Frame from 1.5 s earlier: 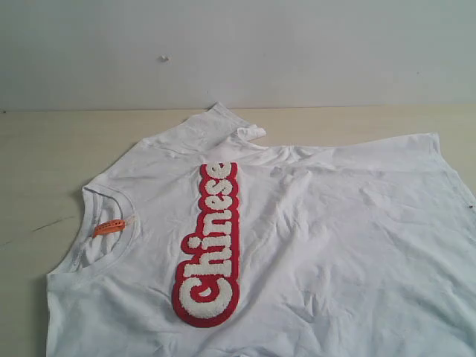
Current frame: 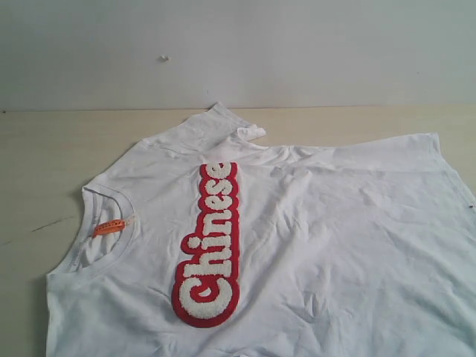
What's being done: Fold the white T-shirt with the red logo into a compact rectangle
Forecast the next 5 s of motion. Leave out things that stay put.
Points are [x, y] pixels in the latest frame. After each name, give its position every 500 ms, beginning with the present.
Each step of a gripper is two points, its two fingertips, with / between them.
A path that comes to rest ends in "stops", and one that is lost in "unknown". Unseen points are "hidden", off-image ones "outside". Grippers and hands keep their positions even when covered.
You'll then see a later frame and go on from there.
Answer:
robot's left gripper: outside [99, 98]/[100, 98] [104, 191]/[100, 207] [97, 191]/[86, 243] [86, 212]/[78, 262] [90, 216]/[80, 266] [90, 218]/[80, 267] [90, 218]/[80, 267] [91, 217]/[80, 267] [91, 226]/[81, 260] [95, 214]/[85, 259]
robot's right gripper: outside outside [443, 82]/[462, 62] [448, 200]/[454, 149] [454, 230]/[455, 176] [449, 259]/[441, 219] [474, 233]/[466, 197] outside [456, 229]/[458, 196] outside outside

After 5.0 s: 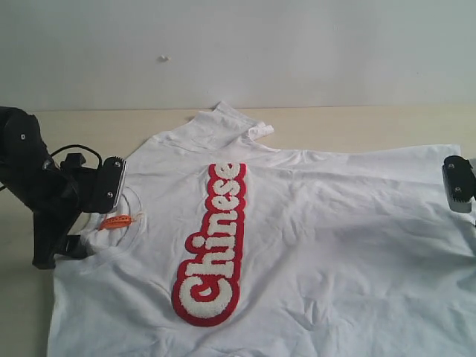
white T-shirt with red logo: [274, 251] [273, 251] [273, 251] [273, 251] [273, 251] [273, 251] [273, 251] [273, 251] [268, 249] [249, 243] [242, 219]
robot's left gripper: [95, 214]/[85, 259] [91, 211]/[82, 259] [95, 210]/[85, 262] [99, 225]/[87, 275] [100, 234]/[86, 282] [99, 235]/[83, 283] [99, 234]/[84, 282] [91, 260]/[84, 279] [89, 253]/[88, 257] [69, 201]/[69, 205] [27, 119]/[28, 124]
robot's right gripper: outside outside [472, 259]/outside [471, 258]/[475, 229] [471, 258]/[475, 228] [464, 252]/[471, 224] [474, 260]/outside outside outside outside outside

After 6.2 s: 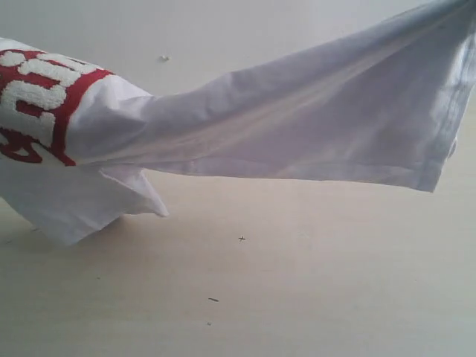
white T-shirt with red logo: [242, 130] [227, 152] [192, 187] [201, 172] [211, 172] [216, 166] [215, 162] [215, 158] [212, 156] [200, 158] [187, 161]
robot's left gripper: outside outside outside [36, 123]/[39, 126] [26, 86]/[61, 111] [35, 99]/[70, 105] [51, 111]/[71, 98] [47, 101]/[67, 96] [53, 93]/[67, 85] [35, 103]/[49, 85] [37, 106]/[50, 86]
robot's right gripper: outside [469, 1]/outside [406, 111]/[407, 110] [386, 133]/[387, 132] [388, 122]/[412, 106] [375, 93]/[402, 92] [376, 102]/[398, 109] [388, 79]/[412, 82] [385, 91]/[407, 95] [411, 73]/[428, 88] [414, 39]/[424, 62]

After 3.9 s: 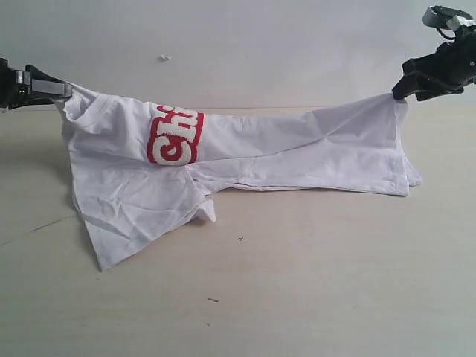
white T-shirt with red logo: [214, 155] [202, 158] [190, 160] [176, 157] [161, 151] [161, 153] [159, 153] [147, 146] [143, 144] [146, 144] [152, 146]
robot's left gripper: [54, 95]/[69, 89] [36, 102]/[51, 86] [39, 106]/[51, 86] [25, 105]/[41, 79] [37, 85]/[40, 48] [33, 107]/[45, 73] [36, 107]/[46, 72] [14, 47]/[25, 15] [10, 56]/[26, 27] [13, 60]/[28, 29] [3, 49]/[12, 12]
robot's right gripper: [392, 94]/[415, 96] [407, 72]/[426, 84] [405, 43]/[415, 65] [390, 83]/[407, 95] [376, 86]/[393, 96] [359, 70]/[363, 72] [302, 132]/[302, 132] [342, 147]/[342, 147] [322, 94]/[323, 94] [309, 155]/[309, 155] [320, 158]/[321, 158]

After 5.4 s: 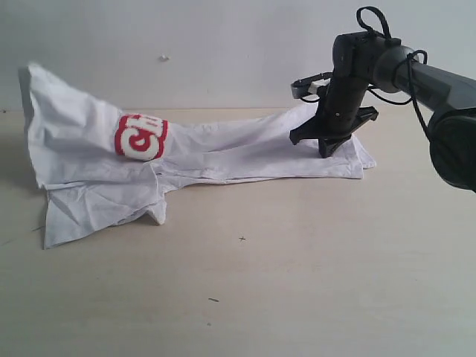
white T-shirt with red logo: [165, 154] [184, 161] [184, 161] [184, 161] [186, 159] [187, 159] [187, 161] [180, 185] [179, 195] [183, 198] [183, 211]
robot's left gripper: outside outside/[15, 51] [99, 146]/[123, 155] [114, 187]/[115, 188] [113, 186]/[114, 186] [120, 189]/[120, 189] [116, 192]/[117, 193] [99, 228]/[99, 228] [107, 193]/[108, 193] [97, 237]/[98, 237] [93, 267]/[93, 267]
robot's right gripper: [324, 158]/[324, 158] [330, 156]/[330, 156] [336, 151]/[336, 151] [318, 142]/[318, 142] [331, 154]/[332, 154] [350, 153]/[350, 153] [353, 180]/[354, 180] [371, 184]/[372, 184] [342, 170]/[342, 170] [353, 202]/[353, 202] [385, 236]/[385, 236]

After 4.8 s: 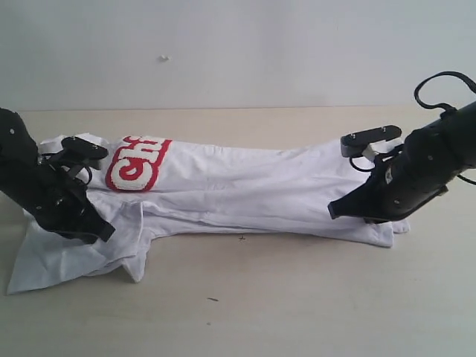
white T-shirt with red logo: [186, 199] [179, 229] [176, 240] [183, 235] [195, 238] stops
robot's left gripper: [95, 246]/[95, 246] [82, 312]/[83, 313] [59, 237]/[59, 237] [77, 229]/[78, 229] [78, 210]/[78, 210] [74, 201]/[74, 201] [68, 218]/[72, 218] [64, 217]/[78, 219] [61, 190]/[76, 193] [83, 248]/[96, 252] [11, 187]/[37, 188]
robot's right gripper: [366, 221]/[367, 221] [395, 225]/[395, 225] [353, 212]/[353, 211] [361, 232]/[361, 232] [381, 252]/[381, 252] [369, 212]/[369, 212] [366, 198]/[366, 198] [367, 194]/[367, 194] [355, 213]/[356, 213] stops

